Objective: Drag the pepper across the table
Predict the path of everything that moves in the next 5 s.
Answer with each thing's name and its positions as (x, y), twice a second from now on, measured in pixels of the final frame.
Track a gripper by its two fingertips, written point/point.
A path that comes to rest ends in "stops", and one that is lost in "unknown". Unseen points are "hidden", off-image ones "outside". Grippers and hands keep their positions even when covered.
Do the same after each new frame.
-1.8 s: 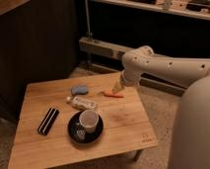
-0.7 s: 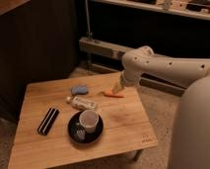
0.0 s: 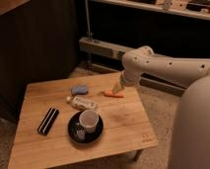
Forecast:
robot's right gripper: (113, 91)/(133, 85) (114, 91)/(133, 84) (119, 84)/(131, 71) (131, 78)/(133, 59) (130, 81)/(130, 62) (120, 87)/(120, 69) (118, 93)/(118, 75) (116, 98)/(117, 81) (115, 96)/(115, 84) (113, 94)/(114, 88) (114, 98)/(114, 86)

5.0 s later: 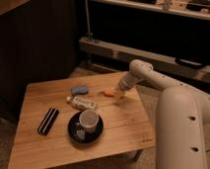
orange pepper: (112, 94) (112, 94) (112, 94) (112, 94) (112, 93) (112, 94) (111, 95) (111, 96) (111, 97) (110, 98) (112, 102)
robot's right gripper: (114, 98)/(114, 86) (114, 98)/(115, 86) (114, 98)/(114, 87) (114, 99)/(115, 87) (113, 98)/(114, 88) (113, 96)/(113, 90) (112, 97)/(112, 90) (112, 98)/(112, 91) (112, 98)/(112, 92) (112, 99)/(111, 93) (113, 101)/(112, 94)

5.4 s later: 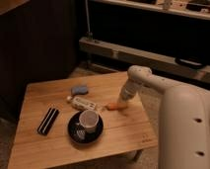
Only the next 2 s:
orange pepper: (115, 106) (119, 115) (121, 118) (122, 122) (123, 129)
robot's right gripper: (120, 109)/(118, 102) (124, 118)/(122, 111) (124, 119)/(122, 112) (126, 122)/(124, 115) (130, 138)/(127, 129)

